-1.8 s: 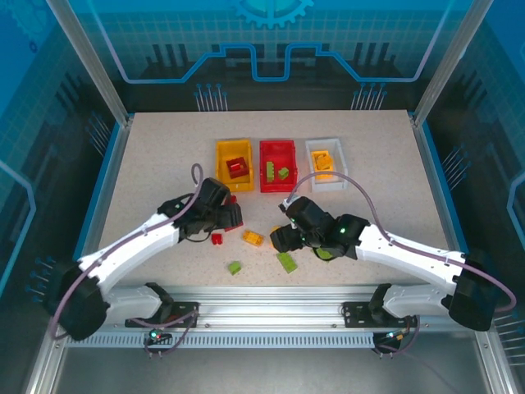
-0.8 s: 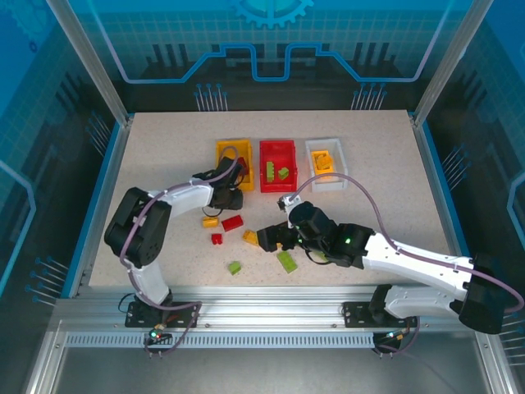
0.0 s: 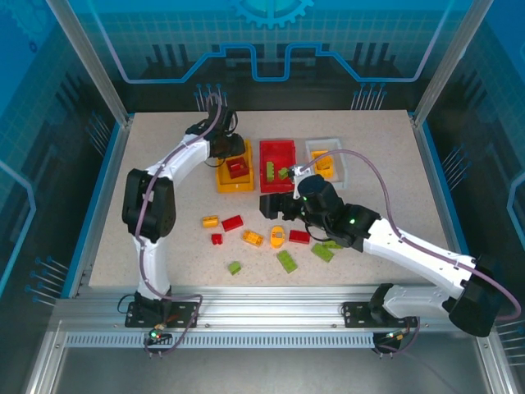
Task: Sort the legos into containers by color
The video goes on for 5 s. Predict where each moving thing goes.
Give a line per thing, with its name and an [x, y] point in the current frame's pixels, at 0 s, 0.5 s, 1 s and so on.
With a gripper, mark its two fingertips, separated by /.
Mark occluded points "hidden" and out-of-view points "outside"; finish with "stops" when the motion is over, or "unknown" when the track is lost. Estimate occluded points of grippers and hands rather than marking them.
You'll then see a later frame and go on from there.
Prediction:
rounded orange lego piece: [277, 236] [277, 236] [277, 236] [277, 236] [277, 236] [276, 235] [299, 198] [322, 158] stops
robot's left gripper: [231, 151]/[239, 149] [227, 153]/[241, 149] [231, 169]/[245, 165] [210, 229]/[224, 225] [211, 231]/[225, 226] [214, 229]/[227, 224] [228, 219]/[241, 214] [266, 205]/[281, 203] [282, 203]/[297, 202] [279, 205]/[294, 205] [238, 236]/[256, 236]
robot's right gripper: [263, 198]/[289, 193] [268, 198]/[294, 195] [279, 223]/[301, 217] [268, 237]/[287, 237] [271, 238]/[288, 240] [271, 233]/[282, 234] [286, 207]/[297, 208] [322, 154]/[332, 157] [316, 146]/[329, 152] [320, 137]/[337, 145] [280, 212]/[300, 207]

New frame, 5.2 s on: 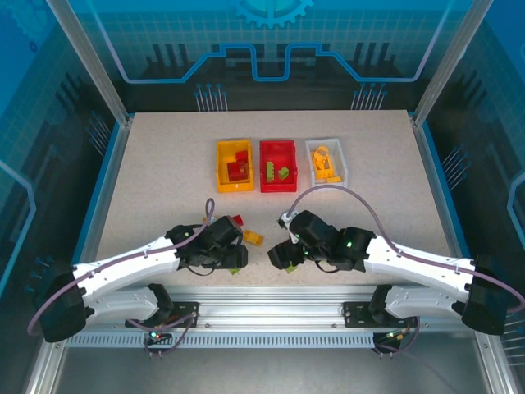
small green lego brick: [235, 268] hidden hidden hidden hidden [280, 166] stops
orange lego brick: [253, 238] [253, 238] [253, 238] [253, 238] [253, 238] [253, 238] [253, 238] [253, 238] hidden hidden [324, 171]
robot's left gripper: [222, 259]/[242, 259] [220, 272]/[242, 265] [230, 270]/[240, 265] [245, 225]/[254, 222] [273, 160]/[282, 158] [275, 162]/[287, 161] [270, 147]/[285, 145] [215, 205]/[230, 200] [184, 238]/[197, 230] [207, 230]/[221, 223] [268, 222]/[283, 222]
robot's right gripper: [272, 252]/[291, 241] [270, 255]/[289, 244] [270, 253]/[289, 243] [292, 220]/[314, 216] [300, 183]/[322, 186] [299, 184]/[320, 187] [303, 193]/[325, 194] [255, 245]/[273, 228] [249, 248]/[260, 233] [268, 222]/[274, 217] [325, 171]/[333, 171]

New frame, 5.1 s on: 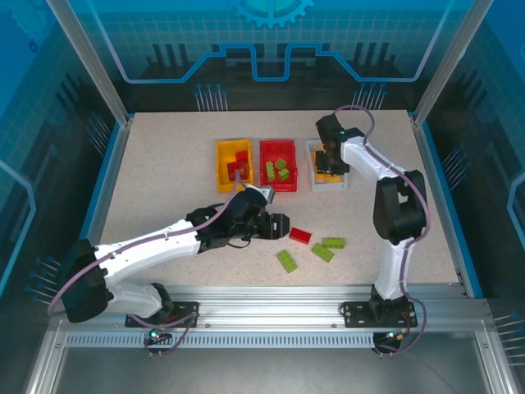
long green lego brick: [286, 261] [286, 261] [286, 261] [286, 261] [283, 251] [276, 236] hidden [277, 163] stops
robot's left gripper: [272, 224]/[287, 225] [273, 228]/[289, 230] [270, 262]/[290, 259] [278, 267]/[296, 257] [284, 266]/[292, 261] [267, 192]/[275, 188] [272, 156]/[280, 153] [269, 163]/[283, 159] [249, 145]/[264, 138] [194, 207]/[208, 199] [151, 236]/[164, 224]
robot's right gripper: [324, 170]/[333, 171] [320, 165]/[337, 166] [307, 202]/[329, 197] [322, 226]/[344, 222] [324, 228]/[346, 224] [299, 212]/[317, 207] [282, 180]/[302, 178] [284, 181]/[304, 179] [290, 185]/[311, 182] [240, 228]/[258, 210] [205, 233]/[217, 210]

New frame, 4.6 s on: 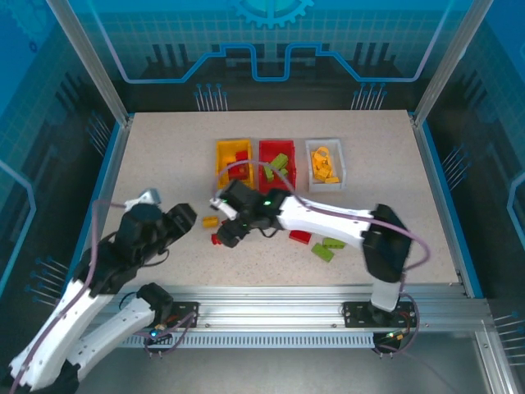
short yellow-orange lego brick: [210, 222] hidden hidden hidden hidden hidden [333, 161] stops
robot's left gripper: [179, 218]/[192, 209] [150, 237]/[163, 226] [149, 238]/[162, 226] [160, 234]/[173, 224] [226, 217]/[241, 212] [276, 217]/[291, 216] [277, 217]/[293, 217] [272, 221]/[290, 224] [280, 241]/[299, 232] [296, 242]/[309, 225] [296, 248]/[302, 237]
robot's right gripper: [225, 235]/[240, 214] [205, 231]/[216, 210] [211, 227]/[216, 215] [213, 216]/[217, 209] [287, 155]/[295, 152] [324, 157]/[333, 157] [325, 154]/[339, 155] [316, 154]/[337, 153] [327, 213]/[350, 210] [328, 218]/[351, 215] [329, 219]/[351, 216]

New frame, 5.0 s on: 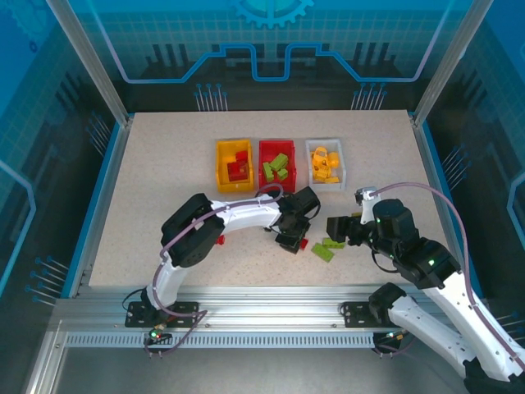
long red lego brick: [298, 240] hidden hidden [229, 158] stops
long green lego brick: [333, 243] [333, 243] [333, 243] [333, 243] [333, 243] [333, 243] [333, 243] [332, 241] [304, 208] [275, 176] [272, 177]
robot's left gripper: [296, 248]/[302, 237] [269, 226]/[274, 218] [225, 161]/[232, 155] [220, 160]/[233, 156] [225, 156]/[240, 152] [269, 218]/[285, 222] [267, 227]/[281, 234] [258, 224]/[273, 230] [231, 209]/[249, 212] [211, 222]/[229, 219] [204, 236]/[222, 229]
robot's right gripper: [329, 219]/[351, 216] [307, 223]/[326, 218] [266, 220]/[283, 213] [269, 212]/[288, 205] [310, 210]/[331, 213] [330, 238]/[348, 253] [329, 233]/[339, 250] [332, 235]/[334, 241] [286, 173]/[291, 175] [268, 168]/[274, 169] [265, 160]/[282, 160]

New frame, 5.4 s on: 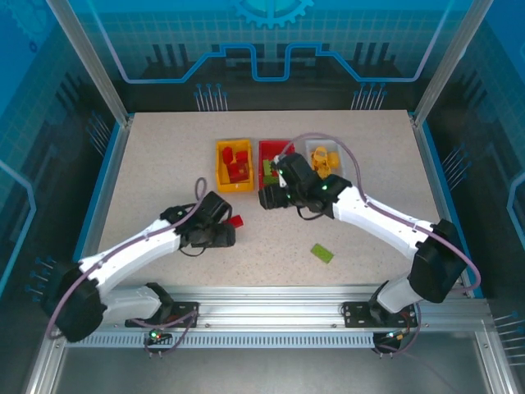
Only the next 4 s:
long red lego brick: [232, 223] [232, 223] [232, 223] [233, 223] [234, 208] [234, 171] [233, 165] stops
robot's left gripper: [207, 238]/[228, 237] [225, 214]/[243, 224] [227, 216]/[240, 226] [228, 219]/[239, 226] [231, 213]/[238, 216] [230, 157]/[238, 158] [228, 161]/[240, 161] [226, 160]/[243, 159] [253, 223]/[268, 225]
robot's right gripper: [264, 196]/[283, 191] [277, 213]/[297, 209] [284, 217]/[304, 214] [284, 217]/[304, 214] [283, 214]/[303, 211] [261, 189]/[280, 184] [263, 183]/[283, 180] [303, 224]/[326, 226] [310, 256]/[333, 253]

